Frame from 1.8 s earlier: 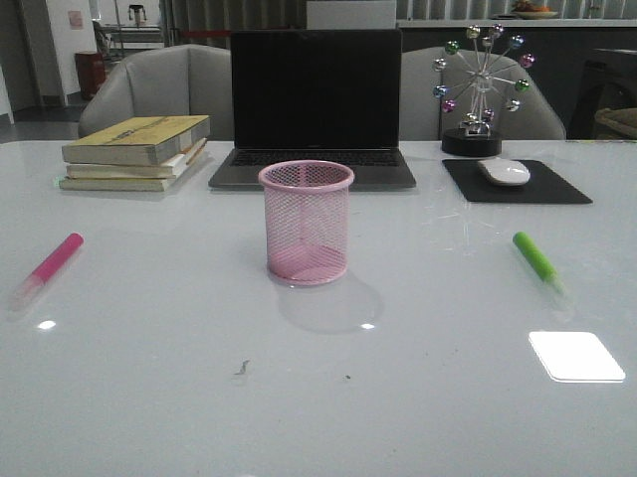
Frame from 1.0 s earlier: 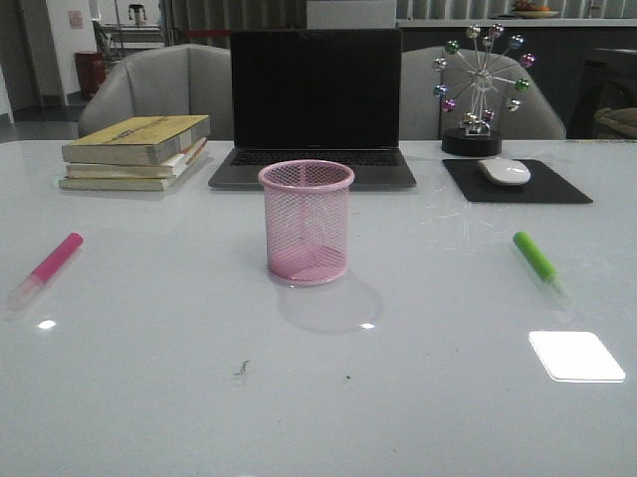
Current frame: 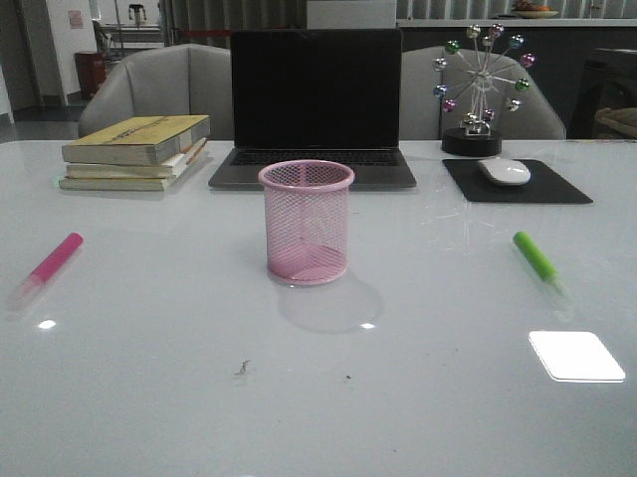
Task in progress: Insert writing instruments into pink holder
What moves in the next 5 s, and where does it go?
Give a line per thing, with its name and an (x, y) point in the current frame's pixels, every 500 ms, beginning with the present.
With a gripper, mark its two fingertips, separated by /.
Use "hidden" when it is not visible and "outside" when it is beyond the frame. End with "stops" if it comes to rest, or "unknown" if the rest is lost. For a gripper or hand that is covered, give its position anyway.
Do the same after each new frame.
green highlighter pen: (542, 267) (542, 267) (542, 267) (542, 267) (542, 267) (542, 267) (542, 267) (549, 266) (536, 225) (453, 45) (331, 58)
robot's right gripper: outside outside outside outside outside (569, 134)/(609, 135) (531, 241)/(567, 242) (526, 266)/(561, 267) (520, 247)/(546, 249) outside/(464, 1) (291, 13)/(319, 17)

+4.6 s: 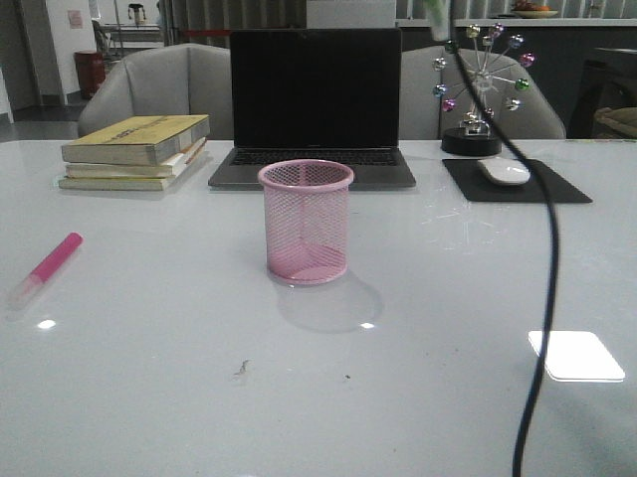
green highlighter pen: (433, 2) (306, 72) (296, 137) (300, 186) (302, 206) stops
robot's left gripper: outside outside outside outside outside outside outside outside (8, 117)/(55, 114) (18, 225)/(64, 221) (22, 255)/(67, 251)
robot's right gripper: outside (284, 34)/(312, 37) (277, 107)/(303, 107) (274, 124)/(307, 123) (371, 23)/(406, 24) outside outside outside outside stops

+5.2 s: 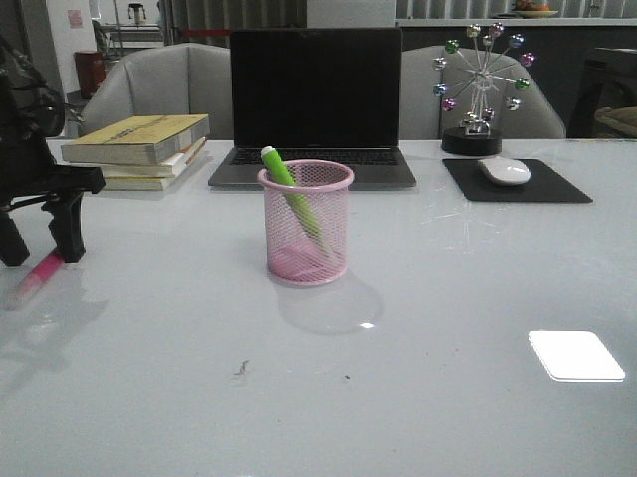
pink highlighter pen: (46, 269) (81, 182) (116, 96) (184, 30) (282, 23) (292, 106) (318, 167) (314, 207) stops
robot's left gripper: (22, 264)/(68, 260) (33, 265)/(54, 264) (75, 186)/(93, 185) outside outside (282, 88)/(300, 79) (314, 129)/(334, 121) (308, 122)/(348, 107) outside outside outside

